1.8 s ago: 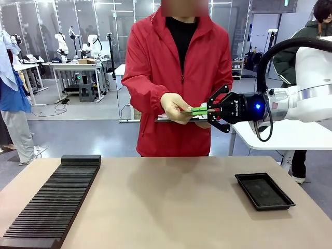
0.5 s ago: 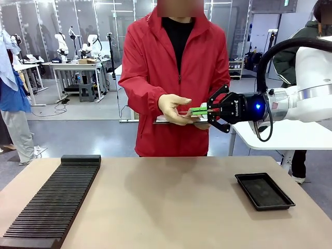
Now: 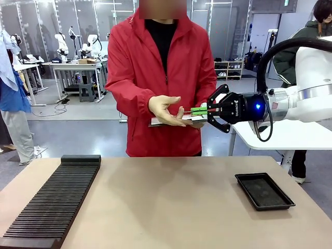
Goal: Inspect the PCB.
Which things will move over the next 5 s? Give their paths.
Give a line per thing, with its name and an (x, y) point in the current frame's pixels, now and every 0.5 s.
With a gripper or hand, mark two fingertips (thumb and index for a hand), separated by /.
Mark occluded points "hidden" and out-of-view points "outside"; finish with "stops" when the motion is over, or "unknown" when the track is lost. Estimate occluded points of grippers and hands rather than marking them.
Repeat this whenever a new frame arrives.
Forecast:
green circuit board: (198, 111) (198, 111) (198, 111) (207, 116) (229, 130) (251, 144) (259, 149) (265, 161) (265, 175) (261, 181) (257, 184)
hand on the left: (181, 98)/(185, 126) (178, 99)/(184, 127) (178, 97)/(179, 115) (179, 97)/(177, 108) (182, 98)/(181, 107) (185, 100)/(184, 107) (182, 100)/(183, 106) (155, 104)/(155, 109) (168, 105)/(168, 111) (144, 108)/(143, 114) (160, 104)/(161, 110)
hand on the right: (198, 115)/(187, 124) (195, 114)/(185, 123) (199, 114)/(189, 123) (200, 114)/(190, 122) (197, 112)/(188, 119) (195, 109)/(186, 115) (190, 108)/(181, 114) (183, 110)/(175, 116) (181, 112)/(172, 119) (184, 113)/(175, 120) (180, 110)/(168, 116)
robot's right gripper: (192, 112)/(192, 111) (192, 112)/(192, 111) (192, 112)/(192, 111) (199, 116)/(199, 115) (240, 149)/(239, 149) (262, 162)/(261, 162) (262, 163)/(262, 162) (268, 176)/(268, 176) (269, 188)/(269, 188) (266, 193)/(266, 193) (261, 196)/(261, 196)

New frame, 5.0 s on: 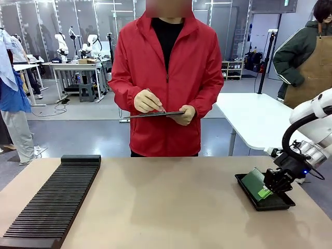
green circuit board: (257, 184) (258, 188) (261, 189) (262, 190) (263, 192) stops
hand on the left: (160, 104)/(161, 110) (158, 106)/(157, 110) (152, 105)/(151, 110) (156, 105)/(156, 109) (163, 104)/(163, 108) (171, 103)/(171, 107) (166, 101)/(166, 106) (162, 100)/(161, 105) (157, 99)/(157, 105) (159, 99)/(158, 104) (161, 100)/(161, 105)
hand on the right: (180, 110)/(168, 116) (185, 111)/(174, 118) (186, 110)/(173, 117) (189, 110)/(176, 116) (193, 110)/(180, 116) (196, 109)/(183, 115) (193, 109)/(181, 116) (190, 109)/(179, 116) (187, 109)/(176, 116) (189, 109)/(179, 116) (190, 110)/(181, 117)
robot's right gripper: (261, 196)/(261, 196) (265, 198)/(259, 194) (272, 197)/(257, 188) (275, 195)/(256, 188) (276, 190)/(257, 183) (279, 186)/(259, 179) (279, 186)/(259, 179) (279, 186)/(259, 179) (279, 186)/(259, 179) (290, 174)/(271, 163) (322, 188)/(314, 164)

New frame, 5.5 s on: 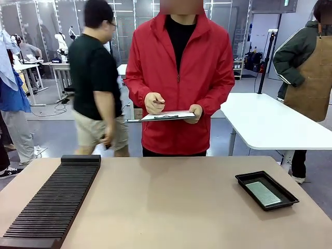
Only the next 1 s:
hand on the left: (164, 101)/(163, 106) (161, 98)/(155, 100) (149, 103)/(144, 103)
hand on the right: (190, 110)/(184, 119) (185, 103)/(172, 111) (173, 102)/(159, 110)

